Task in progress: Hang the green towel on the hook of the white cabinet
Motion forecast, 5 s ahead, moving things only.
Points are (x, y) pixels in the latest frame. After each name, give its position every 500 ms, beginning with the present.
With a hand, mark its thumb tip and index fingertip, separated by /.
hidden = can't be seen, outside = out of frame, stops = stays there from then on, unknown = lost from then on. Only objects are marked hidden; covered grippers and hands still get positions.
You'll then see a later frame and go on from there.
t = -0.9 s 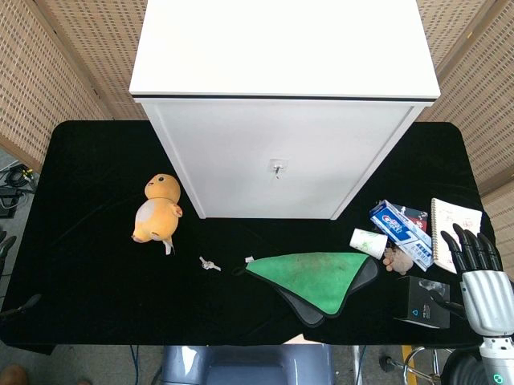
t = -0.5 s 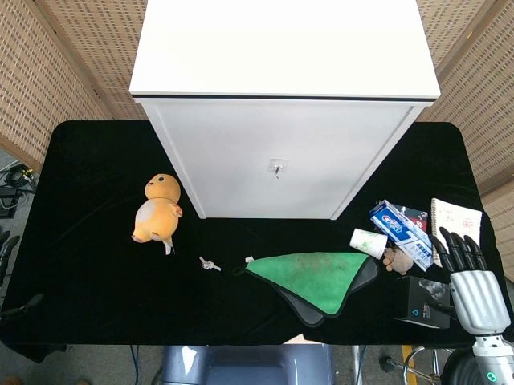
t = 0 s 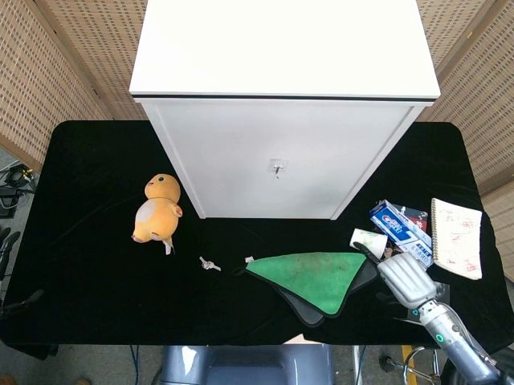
green and gray towel: (312, 282) (312, 282) (312, 283) (316, 284) (317, 283) (302, 271) (285, 257) (275, 244) (276, 235) (283, 234) (288, 236)
right robot hand: (377, 295)/(354, 243) (339, 294)/(315, 248) (313, 293)/(288, 253) (307, 292)/(288, 263) (304, 287)/(291, 267) (301, 277)/(292, 256) (294, 265)/(285, 240) (289, 253)/(281, 226) (292, 245)/(284, 218) (300, 243)/(292, 216) (305, 244)/(298, 217)

